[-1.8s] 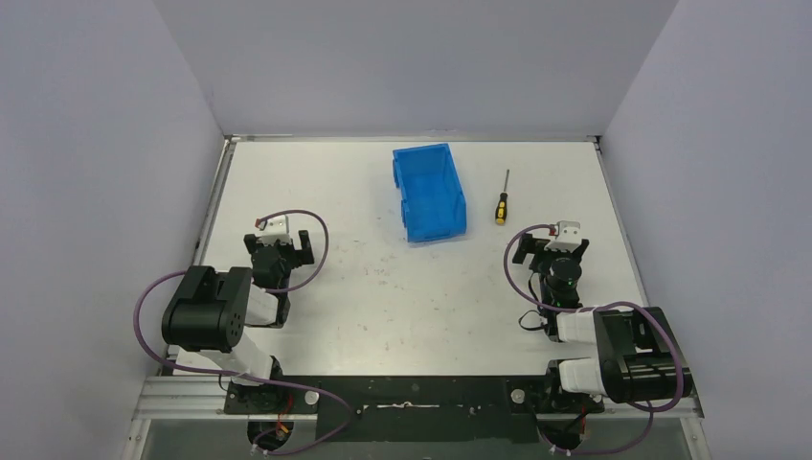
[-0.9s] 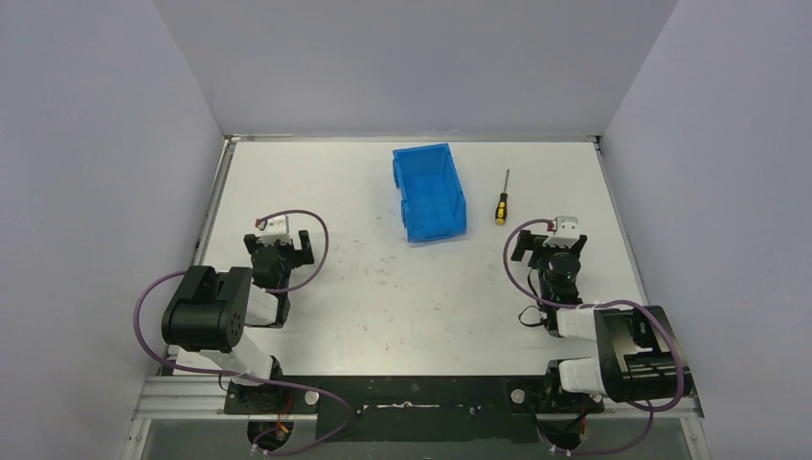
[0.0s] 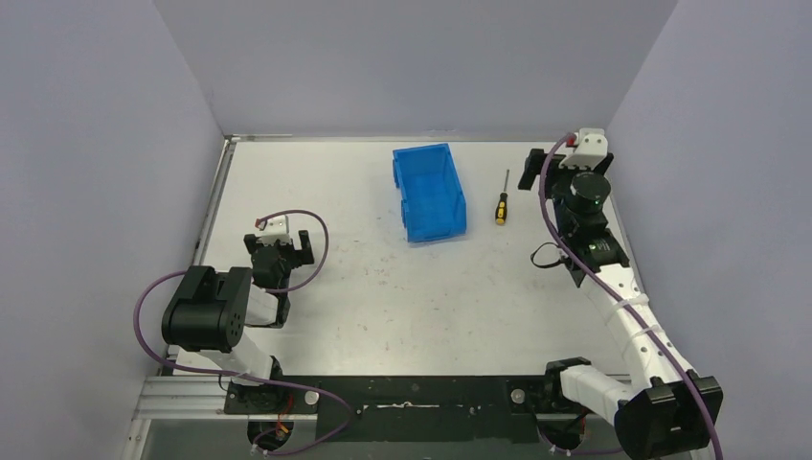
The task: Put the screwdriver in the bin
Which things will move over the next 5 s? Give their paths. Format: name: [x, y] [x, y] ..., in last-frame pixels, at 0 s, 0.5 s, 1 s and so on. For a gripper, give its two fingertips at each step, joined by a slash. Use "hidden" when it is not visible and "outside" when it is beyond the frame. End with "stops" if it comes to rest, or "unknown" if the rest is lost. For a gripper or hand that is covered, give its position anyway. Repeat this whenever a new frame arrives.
screwdriver with yellow and black handle: [502, 200] [502, 200] [502, 200] [502, 200] [502, 200] [503, 200] [505, 200] [514, 170] [529, 125] [504, 118] [475, 114]
right gripper: [524, 187]/[596, 189] [526, 160]/[603, 162] [524, 143]/[596, 146] [506, 154]/[567, 155] [492, 184]/[540, 185] [489, 207]/[524, 208] [496, 209]/[514, 209] [507, 185]/[520, 185] [523, 146]/[536, 146] [497, 145]/[511, 145] [467, 148]/[481, 148]

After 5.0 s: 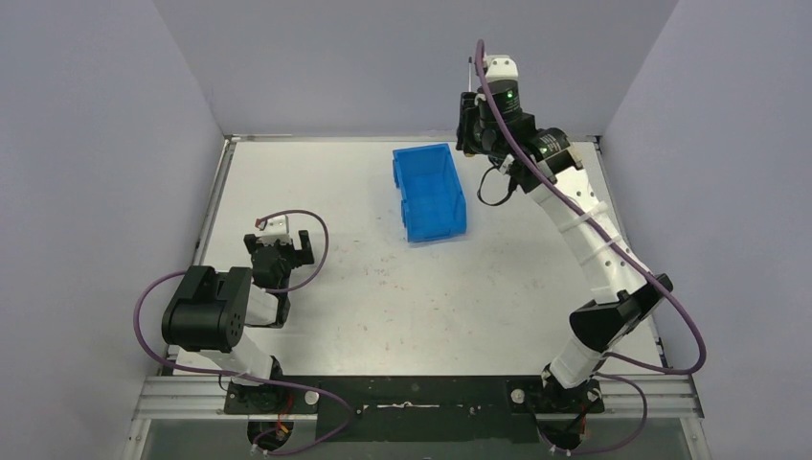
screwdriver with yellow and black handle: [469, 114] [444, 146] hidden [433, 196] [430, 198] [421, 202] stops
right gripper: [462, 149]/[476, 149] [437, 173]/[450, 173] [425, 190]/[438, 190] [426, 202]/[439, 202] [424, 210]/[439, 210] [417, 205]/[446, 205] [410, 178]/[458, 177] [410, 149]/[471, 147] [416, 138]/[481, 135] [456, 135]/[522, 132] [519, 130]/[586, 130]

